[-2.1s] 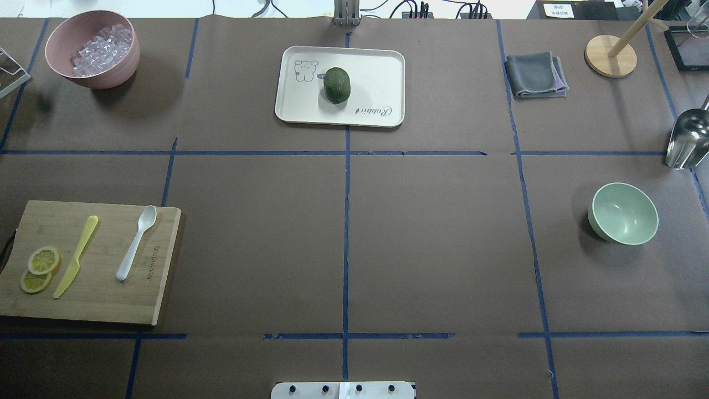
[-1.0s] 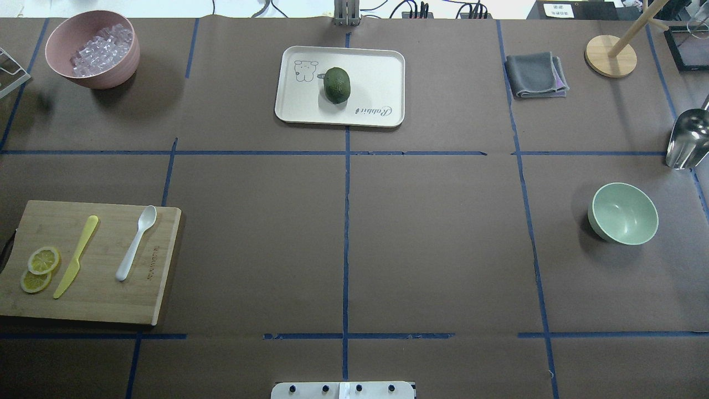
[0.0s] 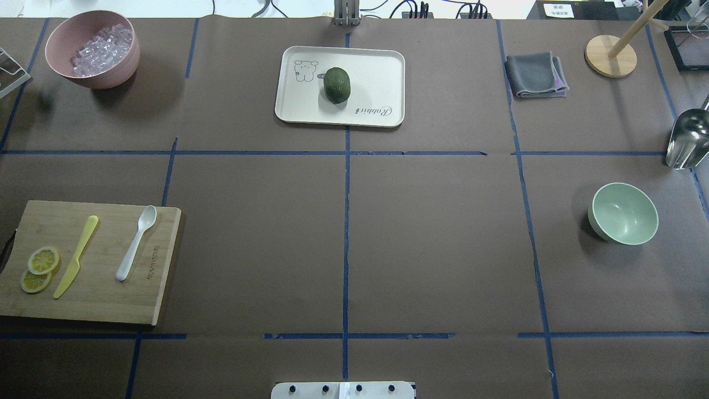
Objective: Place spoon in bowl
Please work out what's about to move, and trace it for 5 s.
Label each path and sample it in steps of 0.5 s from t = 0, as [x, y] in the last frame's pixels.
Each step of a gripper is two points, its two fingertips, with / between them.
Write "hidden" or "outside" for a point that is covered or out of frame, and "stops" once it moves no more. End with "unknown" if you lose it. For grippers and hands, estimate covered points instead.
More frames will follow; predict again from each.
light green bowl: [624, 214] [624, 214] [624, 214] [624, 214] [617, 213] [532, 201] [424, 198] [365, 204] [348, 205] stops
robot's left gripper: outside outside outside outside outside outside outside outside outside outside [16, 198]/[55, 202]
robot's right gripper: outside outside [641, 202]/[680, 201] [629, 218]/[661, 217] [632, 217]/[641, 217] [573, 196]/[575, 196] [446, 209]/[447, 210] [381, 217]/[383, 217] [374, 218]/[376, 219] [362, 209]/[383, 218] [422, 164]/[463, 188]

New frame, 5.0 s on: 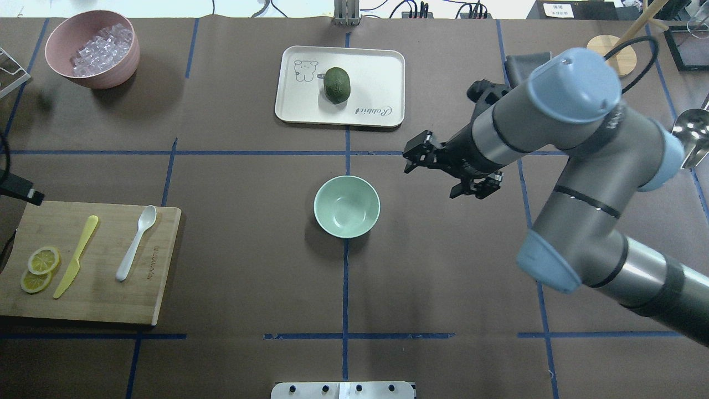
white plastic spoon: [136, 242] [136, 242] [136, 242] [136, 242] [136, 242] [138, 240] [140, 238] [188, 222] [237, 214] [278, 213] [313, 215]
robot's left gripper: [5, 197]/[44, 201] [112, 221]/[149, 231] [121, 232]/[154, 244] [122, 235]/[150, 245] [124, 237]/[147, 245] [131, 241]/[140, 244] [136, 239]/[143, 241] [185, 223]/[192, 226] [239, 218]/[246, 221] [280, 212]/[288, 214] [313, 216]/[321, 217]
robot's right gripper: [413, 168]/[454, 191] [523, 156]/[565, 176] [549, 166]/[591, 184] [550, 167]/[593, 184] [550, 167]/[592, 185] [548, 167]/[590, 184] [548, 166]/[591, 184] [562, 168]/[604, 184] [595, 173]/[638, 186] [610, 175]/[654, 187] [612, 175]/[656, 187]

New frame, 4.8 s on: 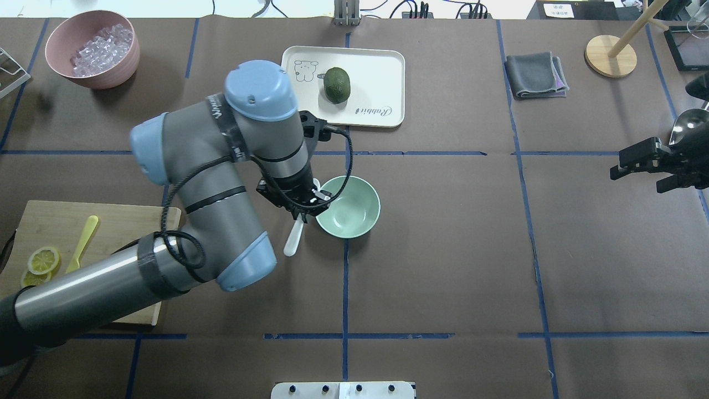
white plastic spoon: [305, 216] [329, 214] [345, 214] [344, 223] stops
robot's left gripper: [298, 216]/[306, 218] [331, 215]/[339, 217] [344, 210]/[353, 212] [320, 189]/[359, 199] [204, 167]/[246, 180] [38, 131]/[77, 153] outside outside outside outside outside
robot's right gripper: [612, 176]/[656, 187] [612, 175]/[656, 187] [613, 176]/[657, 187] [615, 176]/[658, 187] [664, 171]/[707, 176] outside outside outside outside outside outside

